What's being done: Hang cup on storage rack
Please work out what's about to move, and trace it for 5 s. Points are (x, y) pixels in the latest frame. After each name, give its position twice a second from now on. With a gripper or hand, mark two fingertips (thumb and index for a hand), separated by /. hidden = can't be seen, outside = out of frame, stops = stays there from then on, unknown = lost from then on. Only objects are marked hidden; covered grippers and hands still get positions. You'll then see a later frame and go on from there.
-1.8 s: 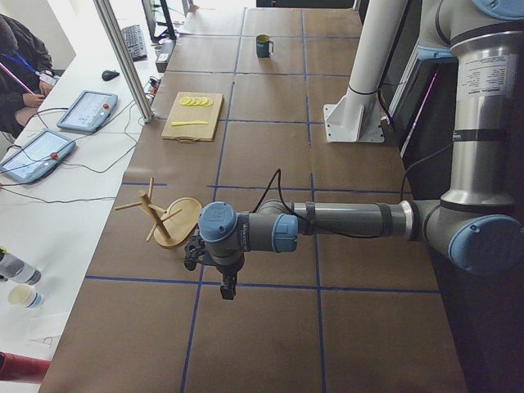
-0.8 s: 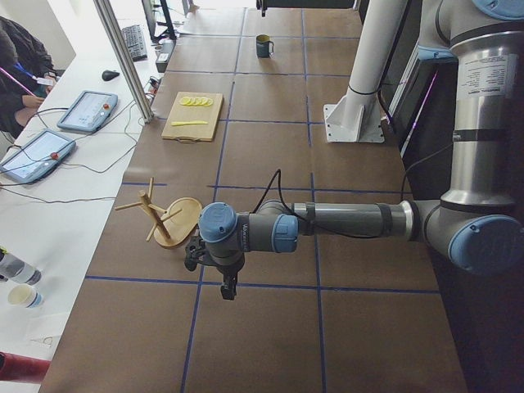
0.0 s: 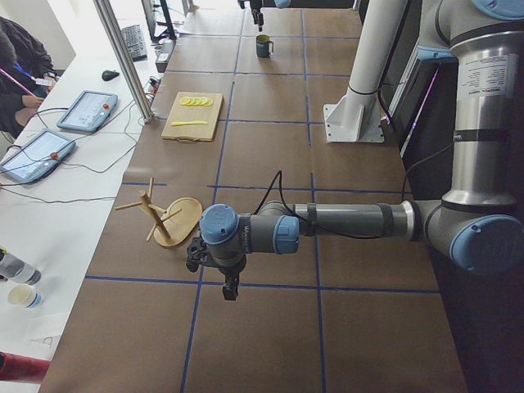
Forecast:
dark teal cup with yellow inside: (264, 46) (264, 46) (264, 46) (264, 46) (260, 47) (256, 48) (252, 50) (249, 58) (245, 66) (245, 74) (250, 84)
robot's right gripper: (259, 30)/(255, 23) (260, 38)/(255, 31) (261, 42)/(256, 35) (261, 44)/(257, 39) (259, 42)/(259, 42) (257, 42)/(257, 42) (250, 46)/(250, 46) (246, 61)/(246, 60) (248, 71)/(248, 71) (243, 63)/(243, 63) (249, 68)/(250, 68)

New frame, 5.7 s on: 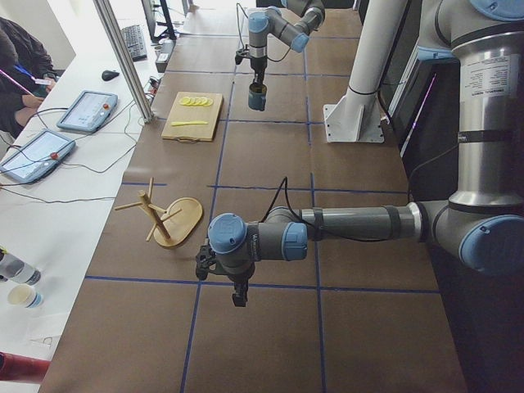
dark teal cup with yellow inside: (257, 97) (260, 106) (262, 115) stops
reacher stick with green handle: (10, 76) (10, 76) (10, 76) (10, 76) (10, 76) (10, 76) (10, 75) (18, 66) (42, 45) (63, 34) (82, 36)
hand on the left: (40, 97)/(43, 100) (40, 97)/(43, 100) (40, 97)/(43, 100) (40, 97)/(43, 100) (40, 97)/(43, 100) (40, 97)/(43, 100) (40, 96)/(43, 99) (39, 90)/(43, 94) (37, 74)/(41, 78) (44, 63)/(47, 67) (63, 61)/(67, 63)
hand on the right: (46, 81)/(49, 88) (46, 81)/(49, 88) (46, 81)/(49, 88) (46, 81)/(49, 88) (46, 81)/(49, 88) (46, 82)/(49, 88) (45, 84)/(48, 90) (44, 84)/(45, 89) (42, 78)/(40, 83) (40, 75)/(37, 79) outside
robot's left gripper: (244, 300)/(248, 270) (245, 300)/(249, 270) (245, 299)/(249, 270) (244, 299)/(248, 269) (242, 296)/(247, 266) (238, 289)/(243, 260) (234, 282)/(240, 253) (222, 272)/(230, 244) (209, 248)/(221, 222) (220, 193)/(237, 173) (238, 154)/(255, 141)
robot's right gripper: (257, 91)/(257, 91) (261, 102)/(261, 101) (261, 109)/(261, 108) (259, 105)/(262, 98) (248, 72)/(251, 62) (237, 35)/(237, 26) (251, 12)/(248, 5) (270, 7)/(267, 0) stops

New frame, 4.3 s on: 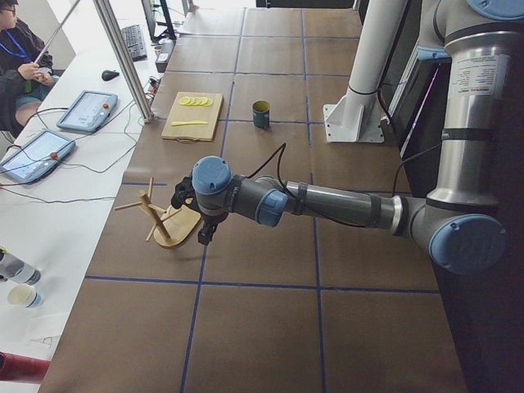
dark teal cup with yellow inside: (261, 115) (261, 115) (261, 115) (261, 115) (261, 115) (261, 115) (261, 115) (261, 114) (258, 112) (247, 108) (235, 103)
reacher stick with green handle: (56, 33) (74, 35) (92, 37) (102, 38) stops
hand on the left: (36, 65)/(39, 69) (55, 62)/(59, 65) (74, 59)/(79, 60) outside outside outside outside outside (46, 77)/(47, 84) outside outside
hand on the right: (40, 75)/(37, 79) outside outside outside outside outside outside outside (53, 69)/(56, 74) (45, 54)/(49, 55) (36, 39)/(42, 36)
robot's left gripper: (212, 216)/(227, 193) (231, 169)/(248, 153) (247, 138)/(263, 127) (263, 127)/(278, 118) (266, 127)/(280, 119) (265, 127)/(279, 119) (261, 126)/(275, 119) (260, 126)/(273, 121) (264, 122)/(268, 121) (263, 117)/(266, 115) (250, 110)/(251, 106)

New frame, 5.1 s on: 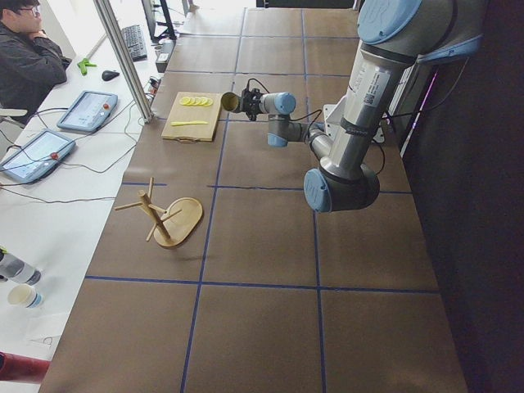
dark teal cup with yellow inside: (232, 102) (203, 109) (174, 116) (161, 130) (161, 143) (164, 150) (156, 161) (152, 171) (156, 180) (158, 186) (156, 189)
robot's left gripper: (245, 108)/(245, 104) (213, 106)/(211, 102) (190, 106)/(187, 102) (179, 119)/(174, 115) (180, 139)/(176, 135) (178, 147)/(173, 144) (165, 153)/(160, 150) (164, 161)/(159, 158) (170, 172)/(165, 170) (171, 180)/(166, 178) (178, 185)/(160, 177)

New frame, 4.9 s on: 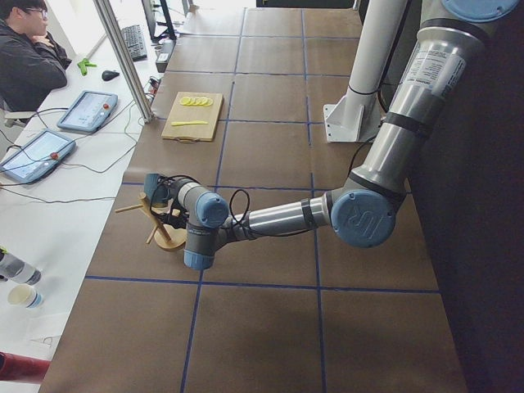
robot's left gripper: (175, 183)/(163, 178) (183, 185)/(159, 176) (198, 192)/(178, 175) (207, 191)/(195, 166) (209, 205)/(208, 177) (204, 222)/(210, 195) (188, 236)/(201, 211) (170, 263)/(189, 240) (166, 298)/(186, 274) (173, 325)/(194, 298) (212, 315)/(219, 283)

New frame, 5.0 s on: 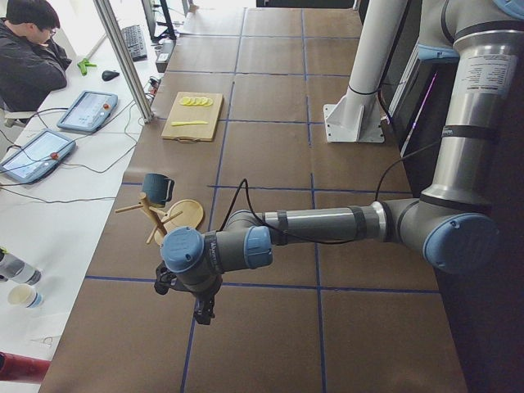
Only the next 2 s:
robot's left gripper: (211, 316)/(219, 283) (230, 295)/(232, 263) (231, 289)/(236, 260) (232, 290)/(237, 261) (235, 289)/(239, 260)

